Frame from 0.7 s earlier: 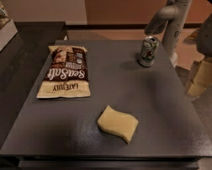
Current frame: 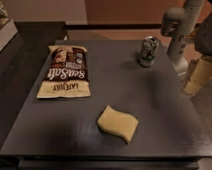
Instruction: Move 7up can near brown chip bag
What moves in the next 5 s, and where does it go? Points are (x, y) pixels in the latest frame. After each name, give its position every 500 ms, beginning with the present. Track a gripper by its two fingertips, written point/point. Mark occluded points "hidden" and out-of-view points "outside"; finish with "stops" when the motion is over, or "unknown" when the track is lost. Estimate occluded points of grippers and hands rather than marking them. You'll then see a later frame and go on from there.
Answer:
silver and green 7up can: (148, 52) (148, 52) (148, 52) (148, 52) (148, 52) (148, 52) (148, 52) (148, 52) (147, 52) (143, 50) (134, 47)
robot gripper with tan fingers: (186, 95)/(184, 83) (174, 88)/(173, 77) (164, 79)/(164, 69) (156, 71)/(157, 62) (150, 67)/(153, 58) (145, 63)/(148, 54) (142, 62)/(143, 52) (141, 60)/(142, 52) (143, 57)/(144, 51) (139, 55)/(140, 49) (132, 52)/(132, 46)

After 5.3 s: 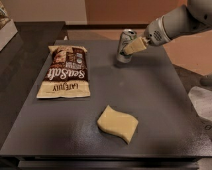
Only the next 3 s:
silver and green 7up can: (127, 46) (112, 50) (99, 56) (95, 63) (94, 65) (95, 66) (97, 66)
robot gripper with tan fingers: (124, 51)/(125, 45) (110, 56)/(110, 49) (99, 63)/(98, 55) (95, 69)/(94, 61) (93, 73)/(93, 64) (94, 77)/(92, 64) (94, 81)/(92, 64)

